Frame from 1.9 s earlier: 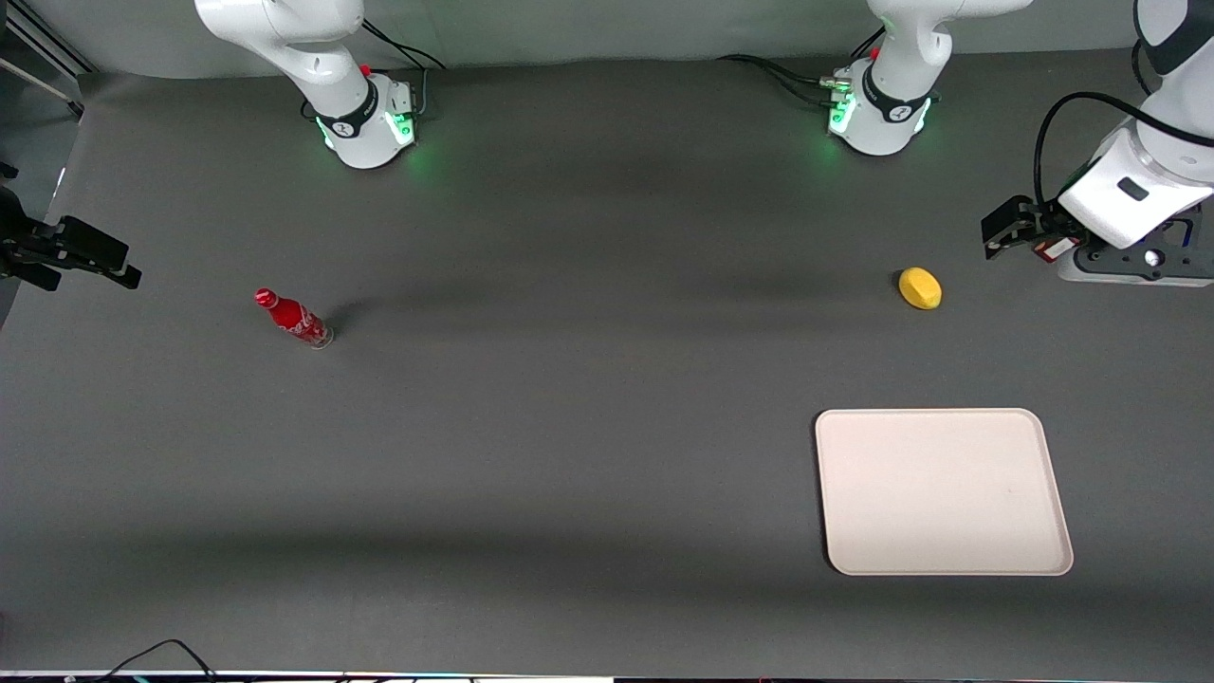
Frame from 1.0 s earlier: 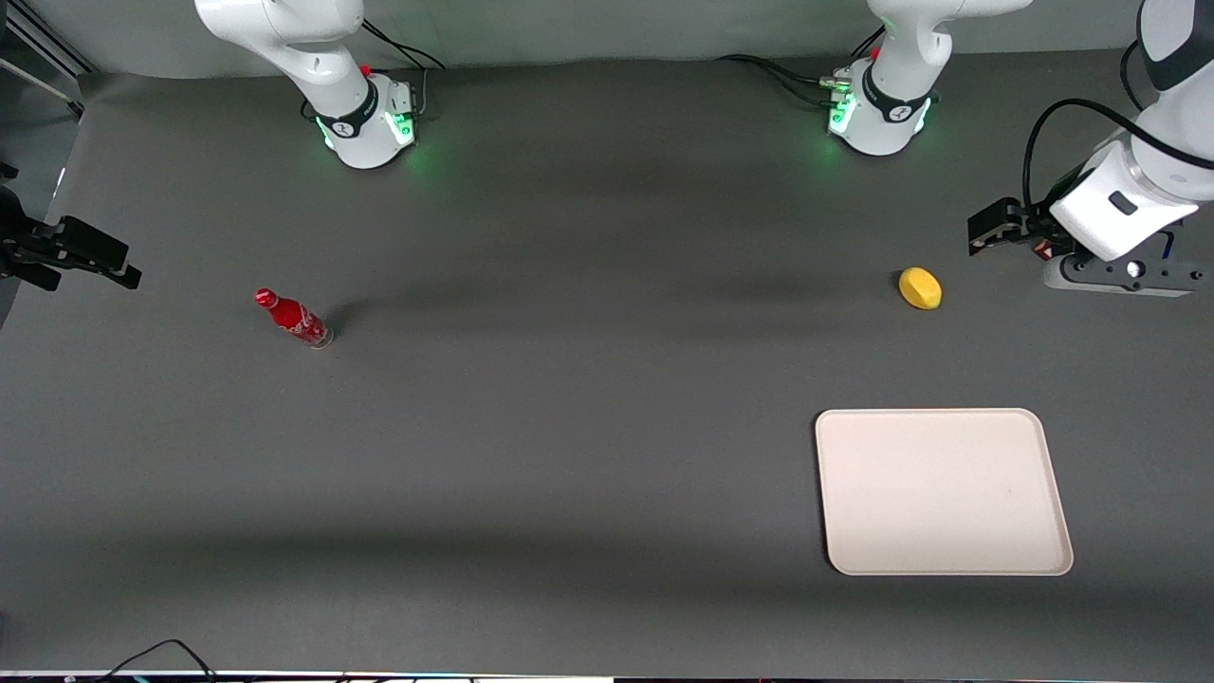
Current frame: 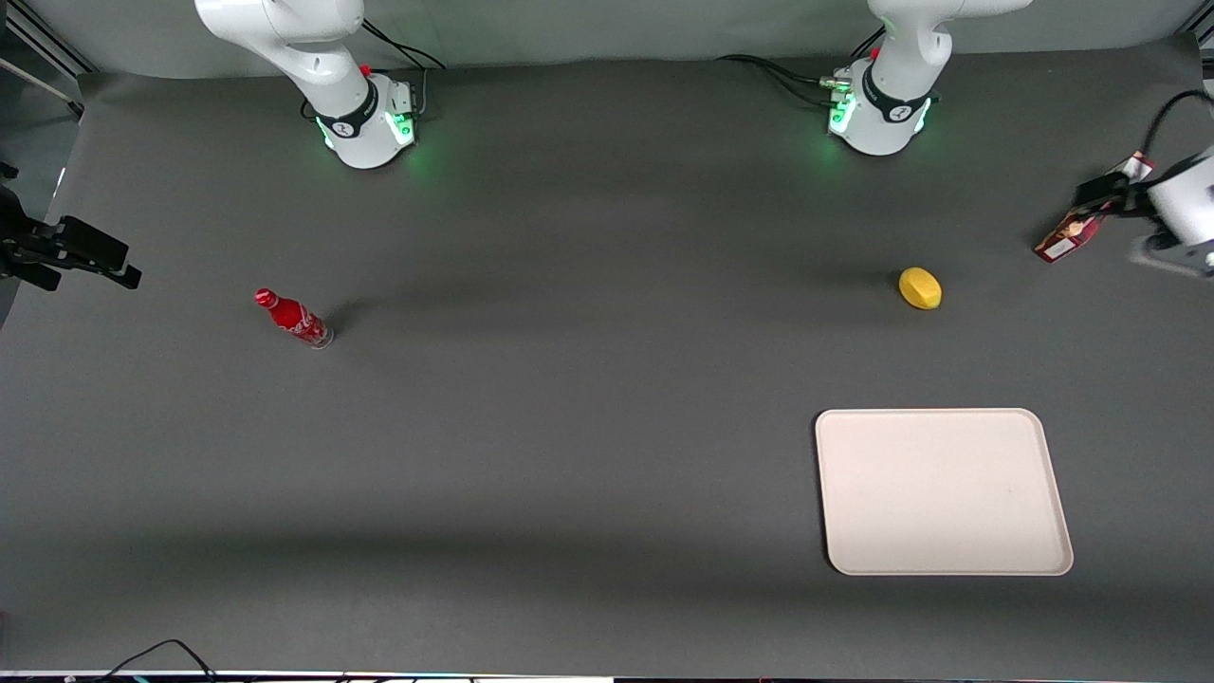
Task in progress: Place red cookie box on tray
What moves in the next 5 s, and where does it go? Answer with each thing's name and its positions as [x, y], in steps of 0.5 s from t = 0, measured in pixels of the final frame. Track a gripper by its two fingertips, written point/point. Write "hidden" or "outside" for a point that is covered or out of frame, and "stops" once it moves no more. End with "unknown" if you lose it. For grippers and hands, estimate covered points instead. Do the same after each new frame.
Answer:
red cookie box: [1093, 207] [1093, 207] [1093, 207] [1093, 207] [1093, 207] [1093, 207] [1093, 207] [1123, 222] [1160, 241] [1182, 252] hidden
gripper: [1079, 216]/[1154, 234] [1158, 182]/outside [1167, 166]/outside [1134, 181]/[1187, 209] [1103, 188]/[1148, 217] [1092, 194]/[1136, 221] [1081, 189]/[1122, 215] [1091, 207]/[1102, 215] [1118, 232]/[1121, 233] outside outside

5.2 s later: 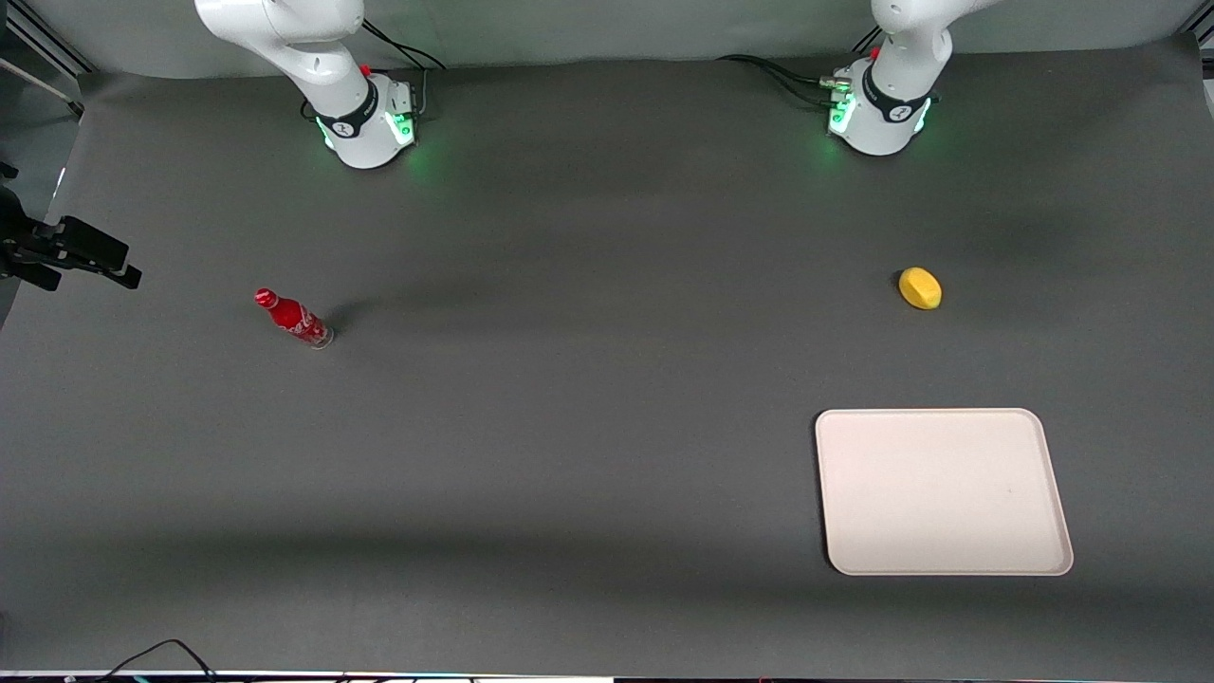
red cookie box: hidden [1123, 286] [1057, 388] [1043, 445] [1039, 477] [1035, 485] [1040, 484] stops
gripper: outside [1133, 283]/[1137, 285] [1054, 389]/[1058, 390] [1031, 447]/[1035, 447] [1031, 477]/[1035, 477] [1025, 487]/[1029, 487] [1034, 483]/[1037, 483] [1027, 492]/[1064, 492] [1018, 476]/[1084, 479] [1007, 377]/[1084, 379] [966, 288]/[1042, 288]

